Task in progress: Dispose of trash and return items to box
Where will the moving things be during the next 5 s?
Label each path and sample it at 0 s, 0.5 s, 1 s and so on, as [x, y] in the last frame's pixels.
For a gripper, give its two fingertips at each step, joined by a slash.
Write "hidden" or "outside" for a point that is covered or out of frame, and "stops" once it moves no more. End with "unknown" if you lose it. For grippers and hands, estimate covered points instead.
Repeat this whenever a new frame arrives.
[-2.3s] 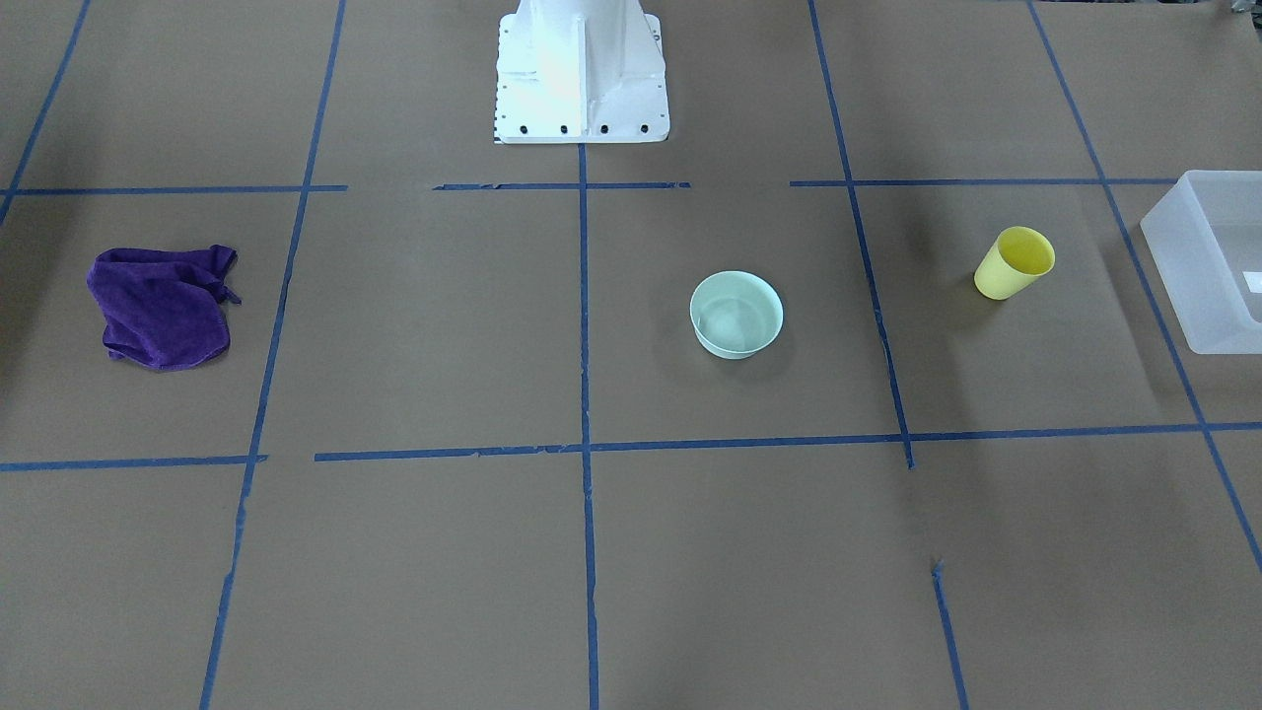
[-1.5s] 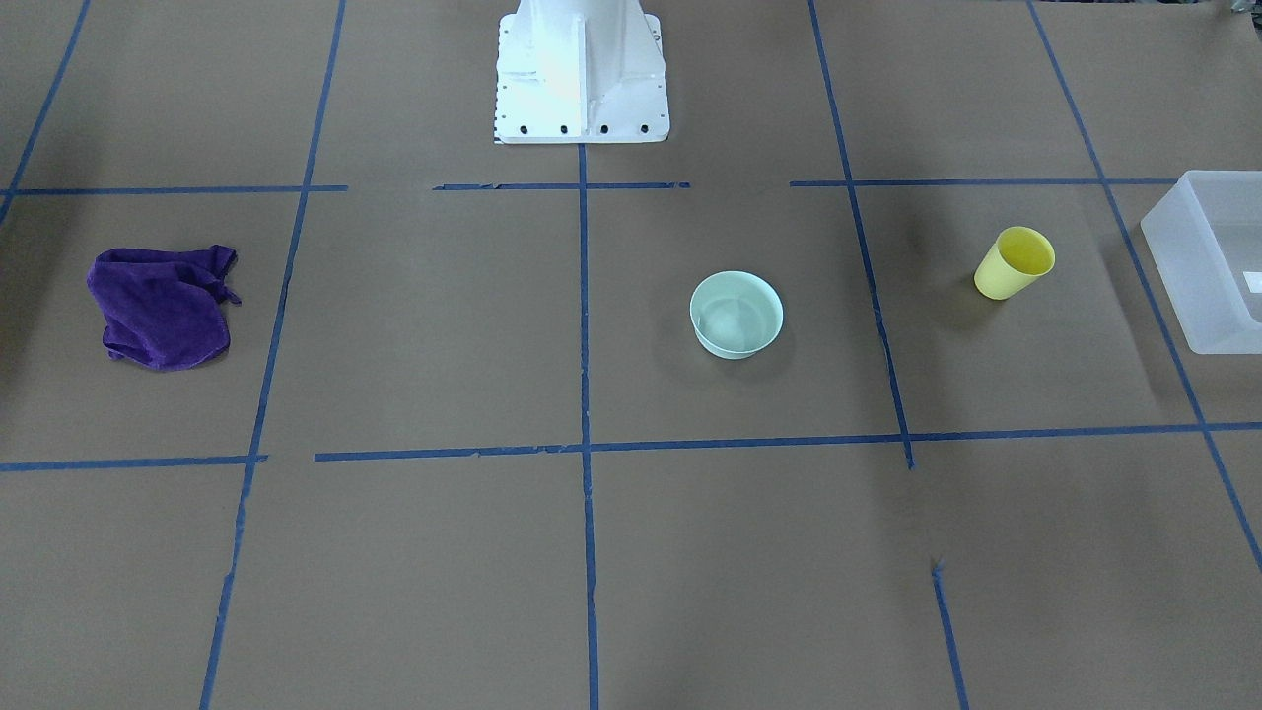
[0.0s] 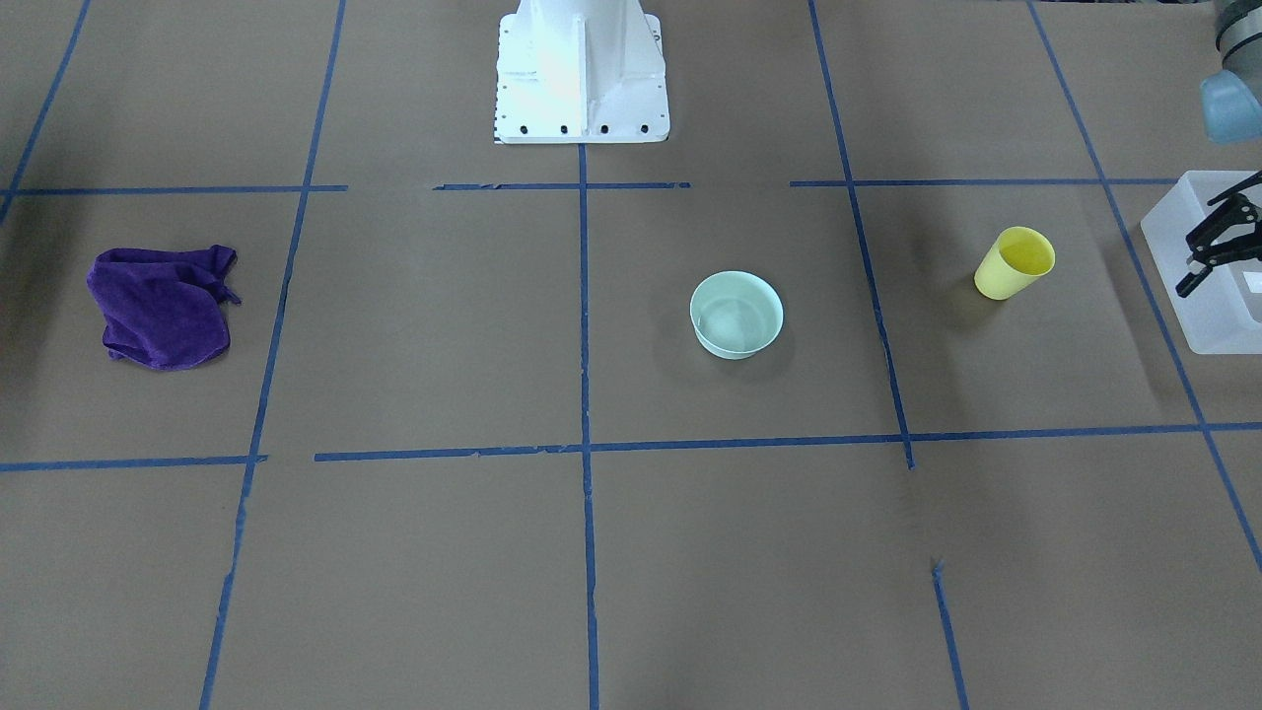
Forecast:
yellow cup: [1014, 262] [1014, 262] [1014, 262] [1014, 262] [1026, 255] [1043, 246] [1061, 236] [1139, 228] [1216, 219] [1247, 222] [1245, 235]
robot's left gripper: outside/[1182, 297] [1162, 307]/[1093, 286] [1103, 290]/[1050, 275] [1078, 280]/[1030, 266] [1047, 281]/[1045, 280] [1048, 258]/[1047, 258] [1203, 238]/[1200, 237] outside outside outside outside/[1258, 211]

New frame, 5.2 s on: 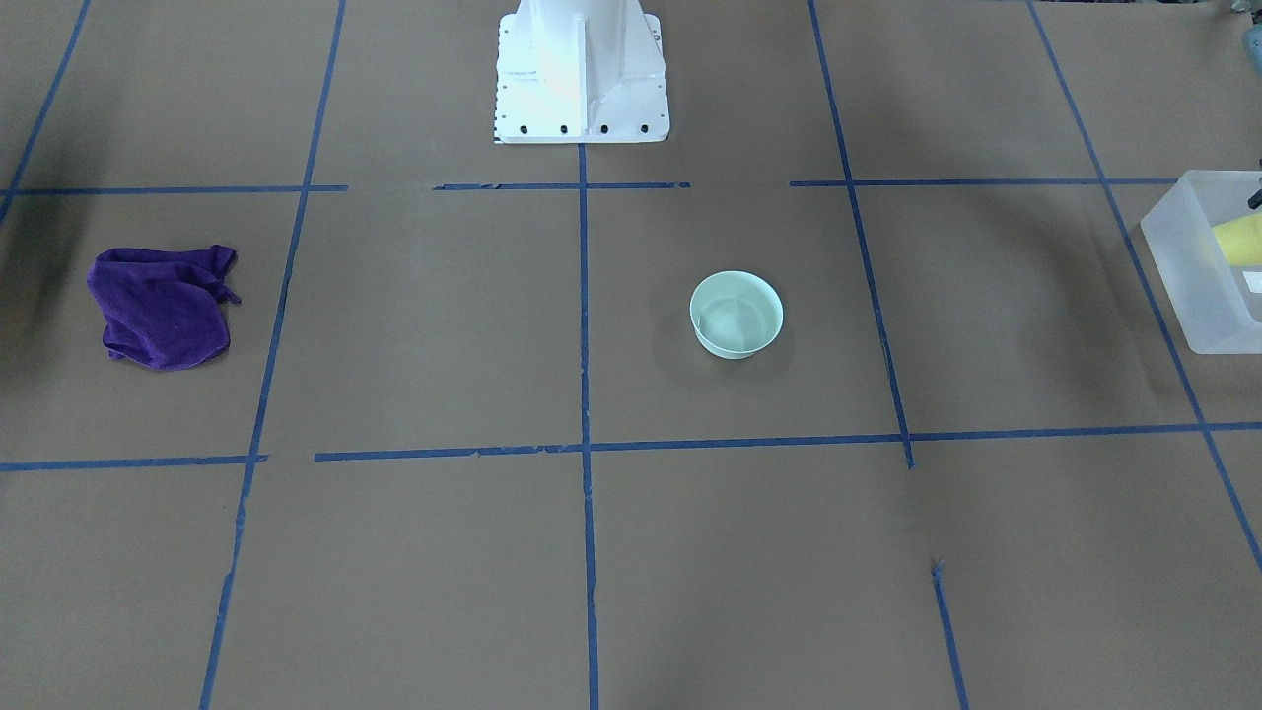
purple cloth: [162, 306] [162, 306] [162, 306] [162, 306] [162, 306] [158, 296] [58, 263] hidden hidden hidden hidden
robot's left gripper: outside/[1252, 209] outside/[1256, 209] outside outside outside outside outside/[1245, 255] outside/[1228, 267] outside/[1230, 287] [1225, 317]/[1142, 293] [984, 295]/[916, 280]
robot's right gripper: outside outside [69, 258]/outside [145, 259]/[70, 276] [139, 285]/[103, 293] [119, 276]/[116, 277] outside outside outside outside outside

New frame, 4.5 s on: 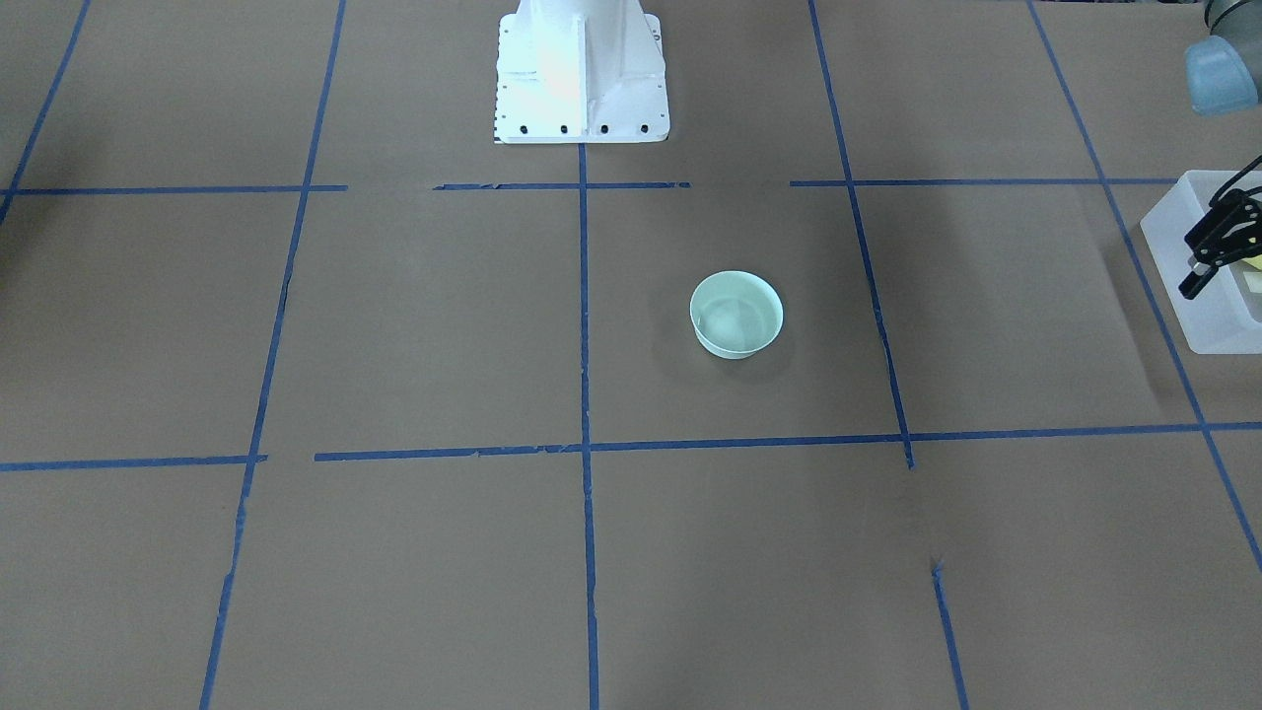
pale green bowl: [735, 314] [735, 314] [735, 314] [735, 314] [739, 308] [778, 283] [963, 269] [1147, 256] [1256, 246] [1252, 238] [1243, 247]
robot's left gripper: [1234, 318]/[1151, 294] [994, 295]/[925, 280] [846, 300]/[796, 302] [797, 303]/[757, 310] [773, 304]/[771, 304] [820, 288]/[818, 288] [1029, 291]/[1026, 290] outside outside outside outside

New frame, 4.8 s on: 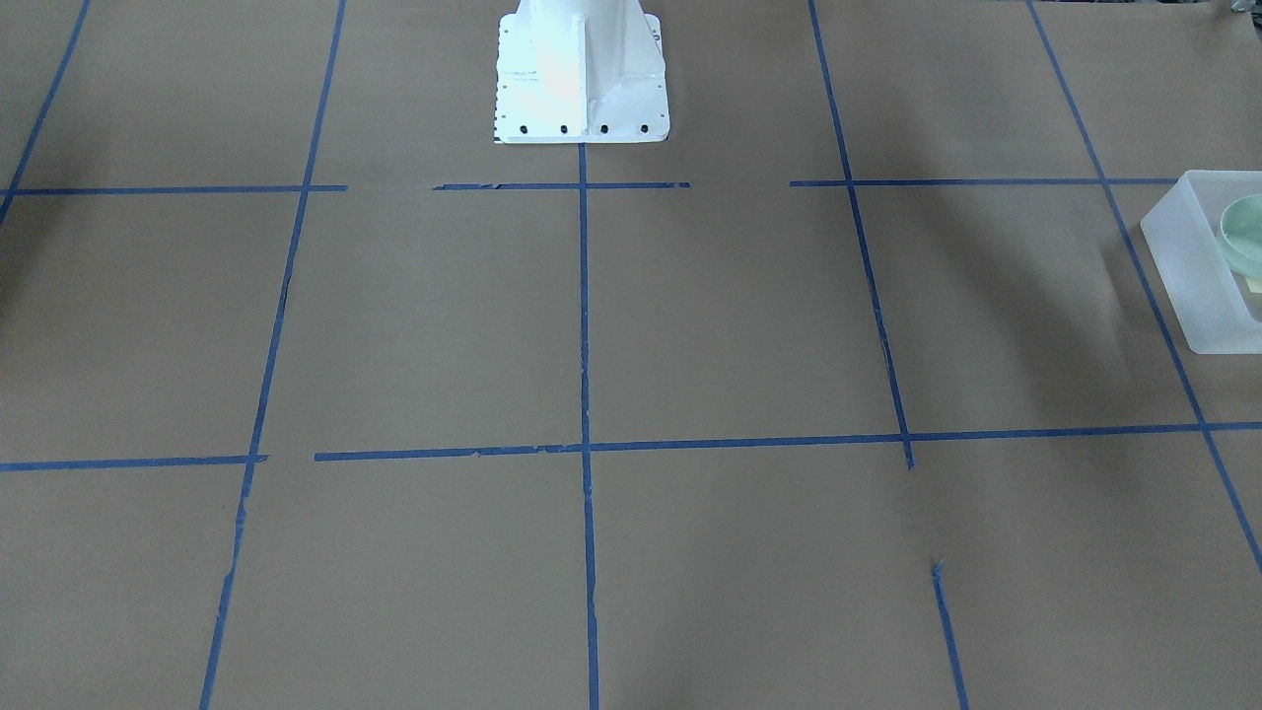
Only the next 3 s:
pale green bowl: [1250, 235] [1236, 259] [1227, 274] stops

